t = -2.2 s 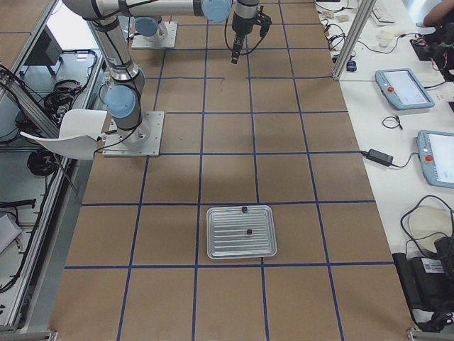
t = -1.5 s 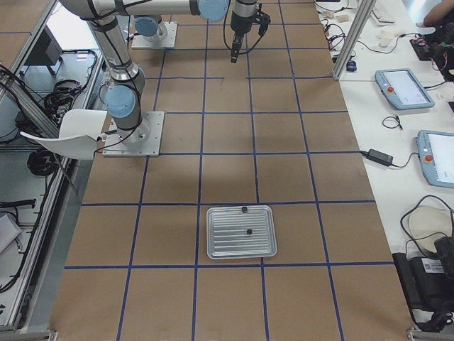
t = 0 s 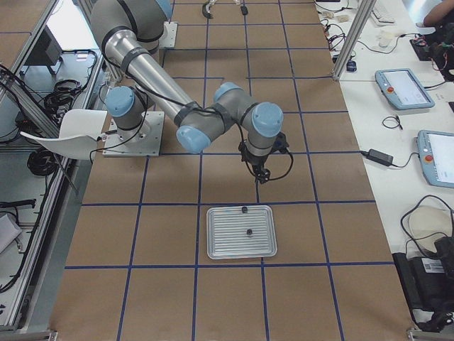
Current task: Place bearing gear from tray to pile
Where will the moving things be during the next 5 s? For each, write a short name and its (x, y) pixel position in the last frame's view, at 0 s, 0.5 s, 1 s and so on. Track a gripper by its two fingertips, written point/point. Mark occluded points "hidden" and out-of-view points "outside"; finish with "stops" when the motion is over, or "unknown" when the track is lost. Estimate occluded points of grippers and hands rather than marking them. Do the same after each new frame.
robot's right gripper: (245, 160)/(257, 179) (243, 189)/(261, 203) (240, 200)/(259, 211) (237, 205)/(255, 214) (236, 206)/(253, 213) (237, 206)/(249, 212) (238, 209)/(244, 212) (238, 205)/(243, 208) (240, 158)/(245, 162) (244, 98)/(247, 103) (245, 73)/(247, 77)

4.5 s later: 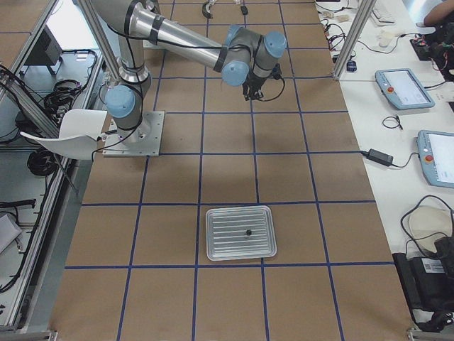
robot's left gripper: outside outside outside outside outside (240, 30)/(240, 40) (237, 55)/(239, 65) (236, 64)/(238, 74) (239, 66)/(240, 74) stops
robot's right gripper: (244, 95)/(247, 100) (245, 72)/(246, 76) (239, 64)/(240, 68) (236, 64)/(236, 71) (249, 64)/(248, 78) (257, 113)/(255, 130) (253, 176)/(250, 197) (262, 214)/(262, 236) (259, 219)/(259, 240) (253, 224)/(252, 241) (248, 230)/(248, 238)

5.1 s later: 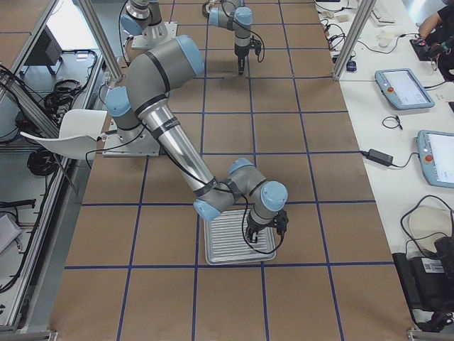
small black bearing gear: hidden hidden hidden (270, 133) hidden hidden hidden hidden (232, 69) (232, 69) hidden
robot's left gripper: (240, 69)/(241, 72) (247, 50)/(247, 52) (241, 14)/(241, 17) (235, 3)/(234, 4) (232, 6)/(231, 8) (234, 1)/(232, 6) outside/(241, 4) (244, 7)/(244, 14) (241, 29)/(243, 38) (237, 52)/(239, 62) (232, 59)/(234, 69)
robot's right gripper: (248, 230)/(248, 238) (250, 231)/(250, 236) (259, 203)/(258, 208) (271, 133)/(269, 137) (261, 82)/(258, 85) (243, 65)/(240, 68) (233, 63)/(230, 67) (248, 60)/(242, 71) (253, 73)/(248, 87) (242, 63)/(237, 77) (238, 60)/(233, 74)

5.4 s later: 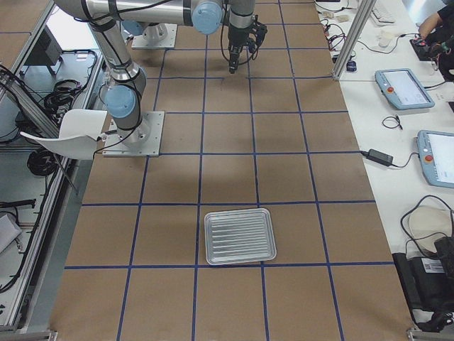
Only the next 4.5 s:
robot's left gripper: (230, 61)/(232, 71) (230, 63)/(231, 72) (233, 64)/(233, 66) (239, 33)/(240, 35) (234, 7)/(234, 8) (235, 9)/(235, 11) (234, 12)/(234, 13) (233, 12)/(232, 13) (233, 9)/(232, 14) outside/(242, 4)

